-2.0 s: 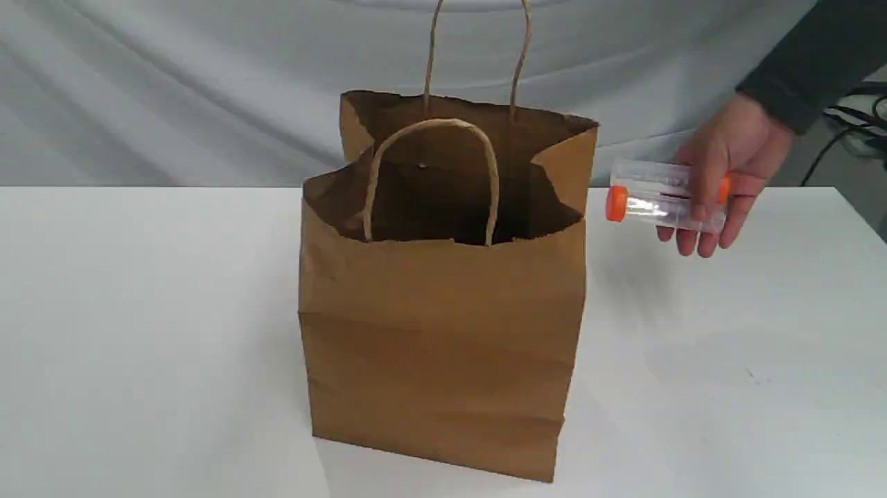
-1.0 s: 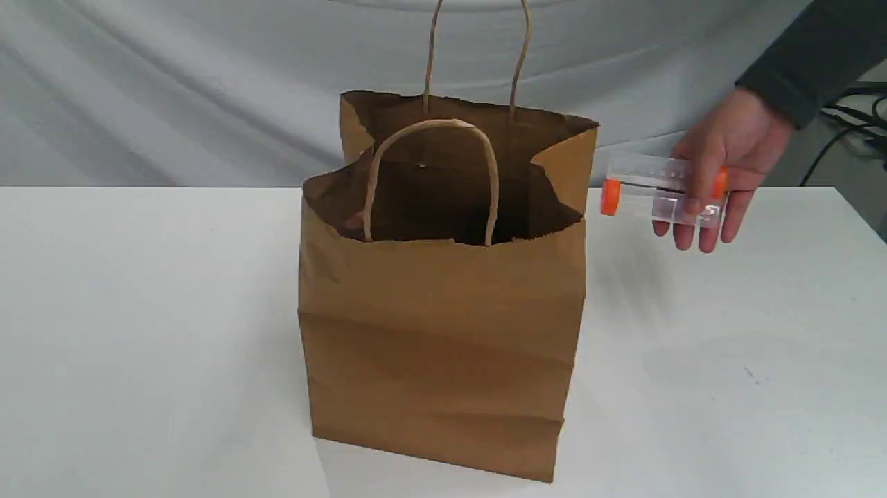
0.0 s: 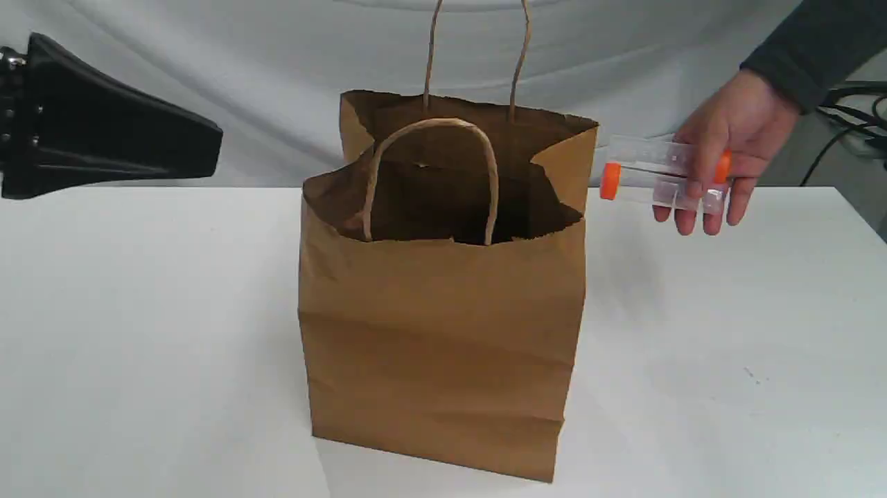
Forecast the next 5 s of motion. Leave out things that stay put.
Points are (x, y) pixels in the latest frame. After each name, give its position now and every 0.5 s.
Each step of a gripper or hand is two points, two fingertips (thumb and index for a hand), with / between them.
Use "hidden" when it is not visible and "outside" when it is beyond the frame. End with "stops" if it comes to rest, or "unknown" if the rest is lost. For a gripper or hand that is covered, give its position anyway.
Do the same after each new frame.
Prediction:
clear tube with orange cap: (661, 190) (668, 195) (672, 191) (675, 184) (668, 183) (661, 183) (661, 184) (666, 185) (664, 181) (656, 169) (646, 160)
clear tube with orange cap: (669, 159) (676, 165) (680, 161) (683, 152) (676, 151) (668, 152) (667, 154) (673, 155) (671, 150) (663, 139) (653, 129)
human hand: (694, 196)/(660, 219) (701, 203)/(667, 224) (705, 199)/(671, 220) (707, 191)/(673, 213) (699, 189)/(665, 213) (692, 189)/(658, 212) (692, 190)/(658, 213) (698, 192)/(664, 214) (695, 186)/(662, 210) (686, 175)/(652, 198) (674, 165)/(641, 189)
robot's left gripper: (211, 156)/(215, 161) (322, 107)/(359, 161) (401, 120)/(433, 173) (426, 165)/(426, 165) stops
robot's right gripper: outside outside outside outside outside outside outside (575, 43)/(575, 43) (515, 96)/(557, 75) (518, 140)/(561, 117) (533, 138)/(534, 138)

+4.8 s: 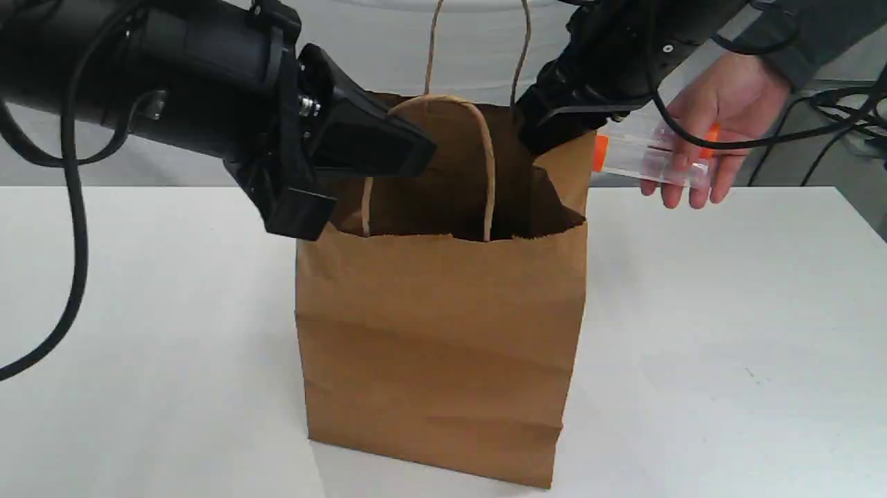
brown paper bag: (445, 282) (427, 258) (383, 240) (352, 234) (360, 242) (367, 250) (407, 238) (453, 241) (457, 261) (460, 274) (463, 277)
human hand: (679, 169)/(646, 192) (667, 160)/(634, 185) outside outside outside (804, 100)/(794, 77) outside outside outside outside outside
robot's left gripper: (429, 161)/(429, 161) (428, 157)/(428, 157) (436, 3)/(436, 3) outside outside outside outside (460, 74)/(460, 74) (450, 88)/(450, 88) (434, 129)/(434, 129) (447, 164)/(448, 164)
robot's right gripper: (525, 149)/(545, 138) (510, 135)/(511, 135) (537, 135)/(537, 135) (527, 146)/(527, 146) (526, 145)/(526, 145) (526, 145)/(526, 145) (541, 104)/(541, 104) (555, 96)/(555, 97) (545, 117)/(545, 117) (544, 138)/(544, 138) (546, 140)/(546, 140)

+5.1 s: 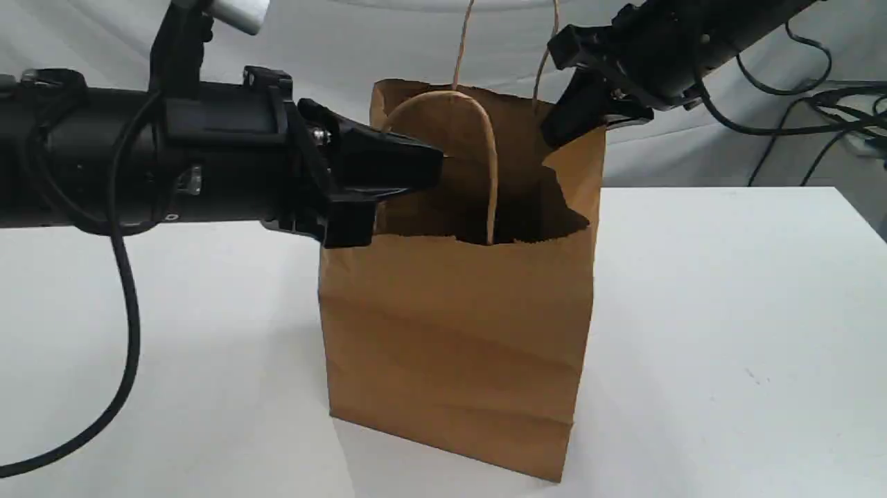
robot's left gripper: (445, 163)/(449, 165) (418, 143)/(475, 166) (359, 98)/(421, 135) (285, 162)/(288, 166) (247, 255)/(247, 255) (98, 166)/(98, 166) outside outside outside stops
robot's right gripper: (546, 140)/(546, 140) (553, 144)/(553, 144) (554, 144)/(554, 144) (542, 144)/(572, 147) (546, 106)/(590, 110) outside outside outside outside outside outside

